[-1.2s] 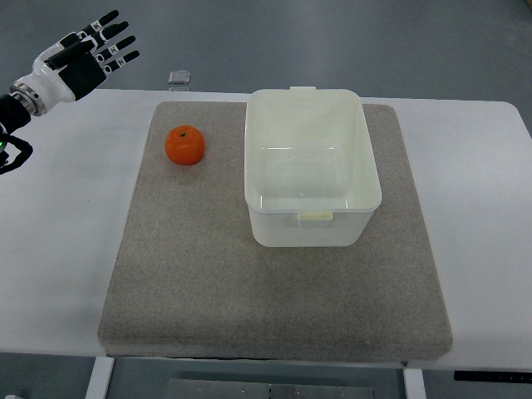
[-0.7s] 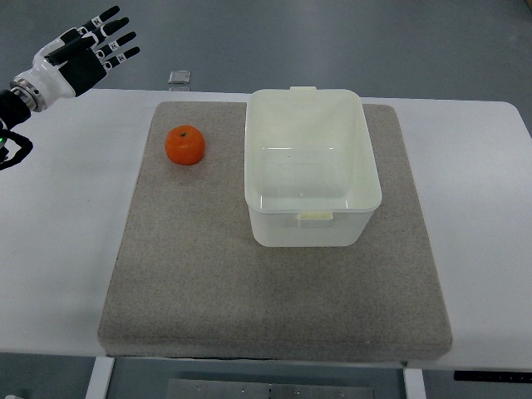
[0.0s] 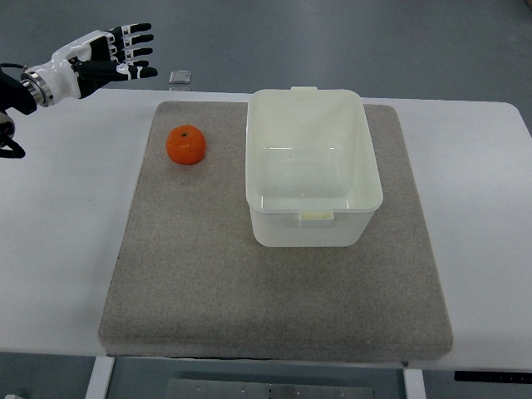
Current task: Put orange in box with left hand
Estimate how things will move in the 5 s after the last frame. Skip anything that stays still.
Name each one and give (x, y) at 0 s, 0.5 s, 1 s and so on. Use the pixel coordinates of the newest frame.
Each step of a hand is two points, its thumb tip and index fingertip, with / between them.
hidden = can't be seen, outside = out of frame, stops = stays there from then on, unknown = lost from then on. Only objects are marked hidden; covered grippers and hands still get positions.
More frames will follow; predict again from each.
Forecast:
orange: (185, 145) (185, 145) (185, 145) (185, 145) (185, 146) (183, 140) (173, 92) (240, 94) (300, 116) (317, 146) (319, 172)
left robot hand: (156, 72)/(150, 26) (169, 115)/(178, 57) (167, 141)/(189, 88) (171, 161)/(202, 114) (181, 169)/(211, 127) (183, 163)/(204, 135) (175, 117)/(198, 84) (235, 124)/(270, 89) (290, 146)/(332, 114) (303, 165)/(354, 131) (293, 150)/(350, 93)

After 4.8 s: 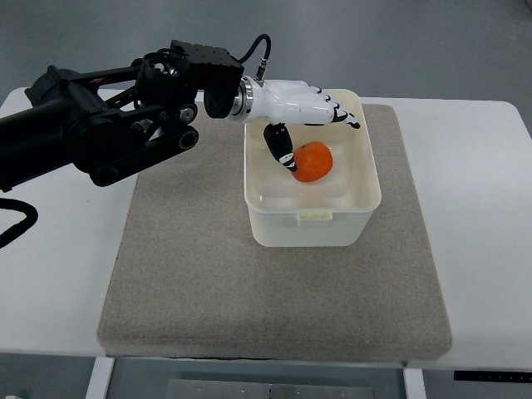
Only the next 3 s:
orange: (312, 161) (328, 185) stops
left robot hand: (296, 170)/(359, 127) (289, 126)/(339, 53) (239, 56)/(224, 4) (191, 44)/(181, 6) (142, 31)/(138, 8) (131, 30)/(126, 12) (128, 31)/(121, 17)

